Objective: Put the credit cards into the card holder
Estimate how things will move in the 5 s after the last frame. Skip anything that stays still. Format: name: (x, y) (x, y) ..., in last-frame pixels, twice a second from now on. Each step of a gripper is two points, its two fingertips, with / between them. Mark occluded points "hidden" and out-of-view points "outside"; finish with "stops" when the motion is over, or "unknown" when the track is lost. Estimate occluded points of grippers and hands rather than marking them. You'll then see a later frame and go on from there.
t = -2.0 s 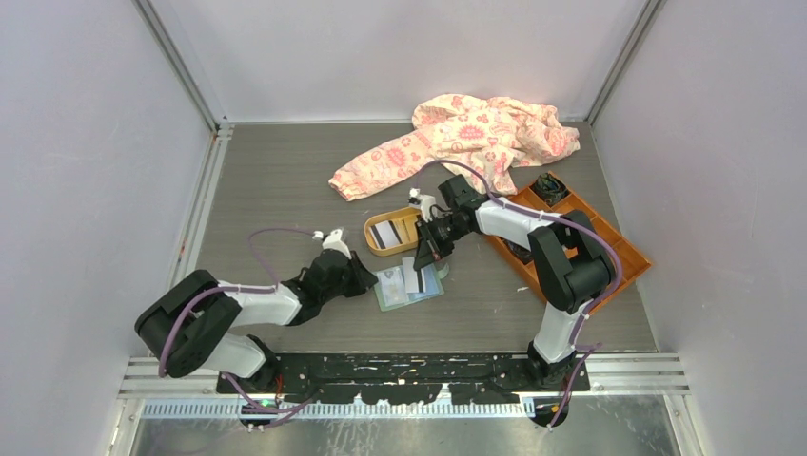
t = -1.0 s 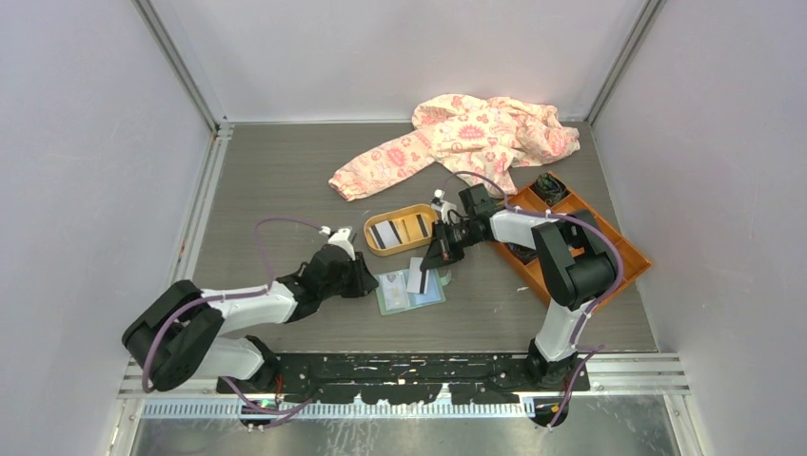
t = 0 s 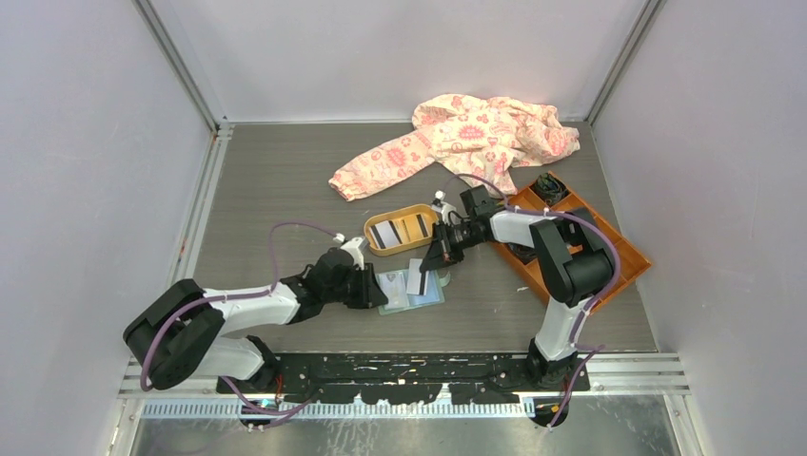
white card with black stripe: (417, 277) (415, 281) (412, 284) (409, 290) (407, 292) (411, 287) (407, 285) (405, 285) hidden hidden hidden
robot's left gripper: (381, 299)/(387, 299) (383, 296)/(387, 296) (383, 296)/(387, 296) (383, 296)/(386, 296) (386, 293)/(389, 293) (389, 291)/(392, 291) (390, 290)/(393, 291) (385, 291)/(391, 291) (406, 295)/(412, 296) (426, 287)/(431, 288) (423, 282)/(428, 283)
robot's right gripper: (421, 270)/(421, 270) (418, 273)/(418, 273) (418, 276)/(418, 276) (412, 287)/(412, 287) (411, 285)/(411, 285) (416, 278)/(417, 278) (410, 278)/(410, 278) stops

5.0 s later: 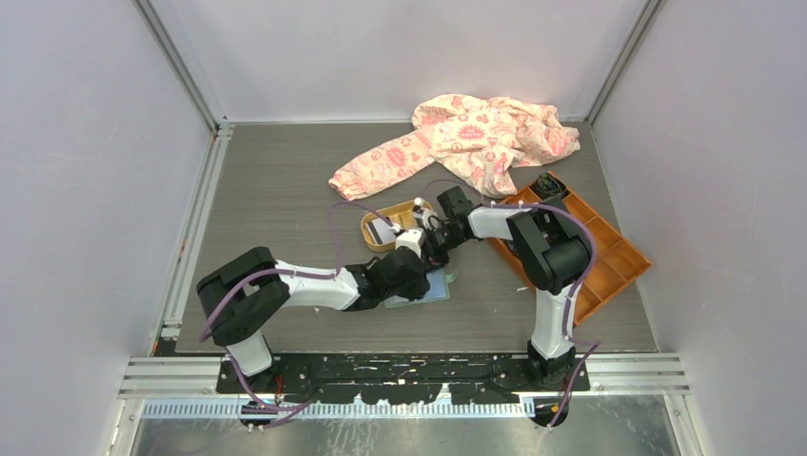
green card holder: (416, 285) (416, 283) (417, 282) (419, 281) (422, 278) (420, 276) (420, 274) stops
robot's left gripper: (423, 282)/(428, 283) (418, 282)/(423, 283) (412, 281)/(418, 283) (430, 282)/(433, 284) (421, 279)/(425, 280) (417, 276)/(421, 277) (394, 270)/(407, 274) (367, 271)/(384, 273) (383, 270)/(393, 270) (391, 277)/(397, 278) (386, 286)/(392, 286)
robot's right gripper: (408, 276)/(412, 277) (407, 274)/(415, 274) (409, 275)/(420, 273) (410, 275)/(420, 274) (410, 271)/(422, 269) (415, 269)/(427, 265) (426, 258)/(428, 257) (423, 277)/(423, 276) (421, 270)/(422, 270) (416, 266)/(417, 265) (421, 260)/(422, 259)

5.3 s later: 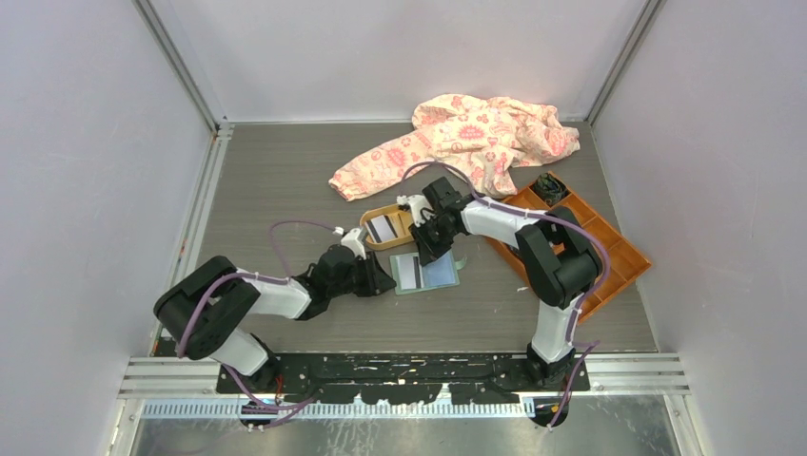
robot's left gripper: (389, 283)/(394, 282) (396, 280)/(400, 280) (392, 283)/(397, 283) (396, 281)/(401, 281) (382, 285)/(390, 285) (344, 248)/(371, 251) (329, 223)/(348, 218) (330, 236)/(347, 228) (330, 247)/(341, 239) (335, 251)/(345, 243) (343, 249)/(352, 242)
robot's right gripper: (422, 264)/(423, 263) (414, 267)/(415, 266) (416, 263)/(423, 259) (411, 267)/(418, 264) (417, 258)/(424, 254) (409, 209)/(429, 186) (376, 217)/(394, 211) (378, 222)/(395, 219) (373, 227)/(388, 226) (362, 228)/(372, 231) (369, 229)/(381, 229)

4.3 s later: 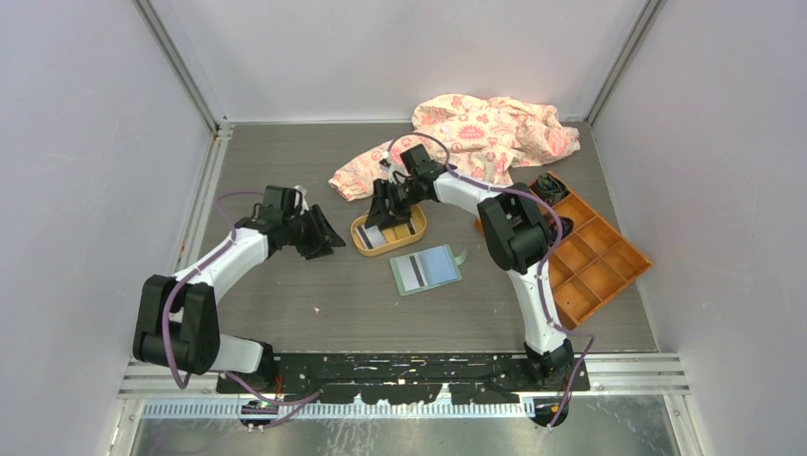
robot's left gripper: (333, 251)/(344, 243) (336, 251)/(346, 243) (348, 246)/(357, 239) (353, 247)/(359, 244) stops
robot's right gripper: (365, 228)/(378, 229) (366, 229)/(377, 231) (370, 232)/(383, 231) (366, 232)/(377, 232) (364, 231)/(375, 233) (362, 237)/(375, 235) (362, 234)/(371, 235) (359, 230)/(367, 233) (354, 239)/(359, 240) (358, 241)/(367, 241) (367, 236)/(372, 237)

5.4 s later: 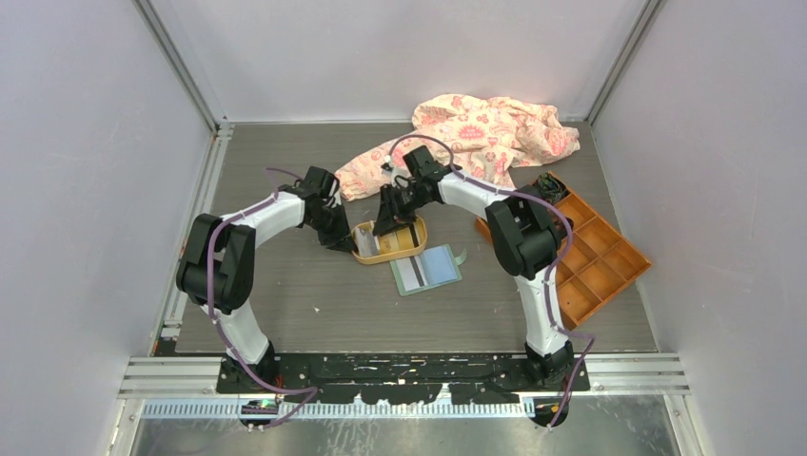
robot's right gripper: (375, 233)/(380, 234) (381, 230)/(387, 231) (372, 239)/(382, 238) (369, 241)/(380, 240) (364, 238)/(380, 236) (357, 249)/(373, 245) (368, 241)/(377, 240) (372, 235)/(381, 235) (373, 237)/(386, 236) (367, 236)/(379, 238) (365, 231)/(372, 233)

